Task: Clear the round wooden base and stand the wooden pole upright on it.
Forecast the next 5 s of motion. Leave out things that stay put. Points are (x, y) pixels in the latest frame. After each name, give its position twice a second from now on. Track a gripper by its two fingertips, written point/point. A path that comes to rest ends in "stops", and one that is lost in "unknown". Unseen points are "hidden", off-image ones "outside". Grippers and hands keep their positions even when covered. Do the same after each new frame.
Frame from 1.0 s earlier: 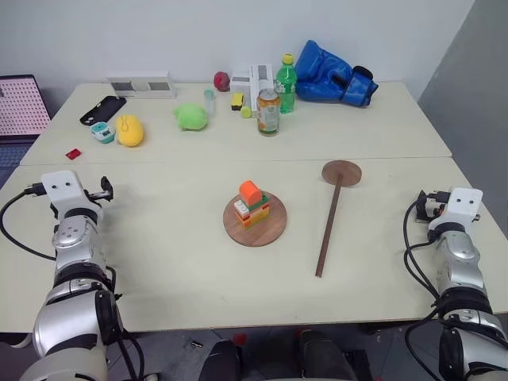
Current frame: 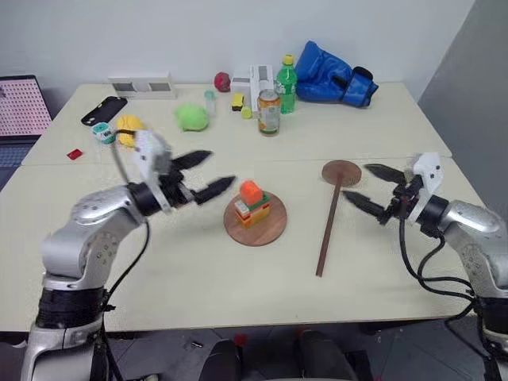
colorful toy block stack: (252, 206) (255, 205) (259, 204) (257, 196) (247, 180) (171, 131) (162, 148) (162, 155) stops
left gripper: (213, 152)/(237, 177) (241, 170)/(260, 197) (254, 180)/(273, 204) (253, 177)/(269, 194) (242, 162)/(255, 174) (156, 114)/(175, 116) (149, 130)/(166, 133) (143, 138)/(174, 138) (131, 94)/(156, 102) (218, 137)/(240, 165) (264, 194)/(277, 230)
right gripper: (341, 191)/(364, 165) (315, 215)/(334, 182) (299, 232)/(315, 196) (296, 234)/(312, 197) (295, 224)/(312, 186) (279, 208)/(296, 167) (279, 196)/(301, 160) (283, 200)/(305, 166) (285, 198)/(306, 164) (338, 208)/(355, 190) (343, 201)/(342, 199)

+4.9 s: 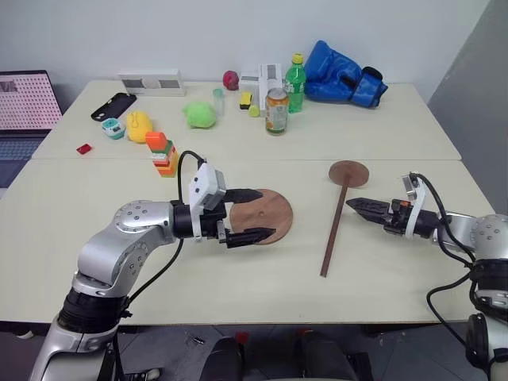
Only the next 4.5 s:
wooden pole with round cap: (343, 201) (338, 199) (337, 197) (301, 126) (262, 96) (253, 125) (251, 132) (253, 143) stops
left gripper: (264, 194)/(276, 230) (264, 192)/(278, 228) (264, 195)/(278, 231) (237, 205)/(257, 236) (211, 218)/(239, 242) (210, 219)/(240, 243) (210, 217)/(240, 242) (210, 216)/(240, 241) (209, 213)/(238, 237) (205, 215)/(228, 239)
right gripper: (347, 203)/(346, 201) (327, 194)/(325, 191) (328, 204)/(325, 200) (288, 152)/(291, 147) (249, 130)/(255, 124) (243, 154)/(248, 148) (242, 160)/(247, 153) (244, 168)/(250, 161) (253, 197)/(262, 186) (280, 221)/(292, 197)

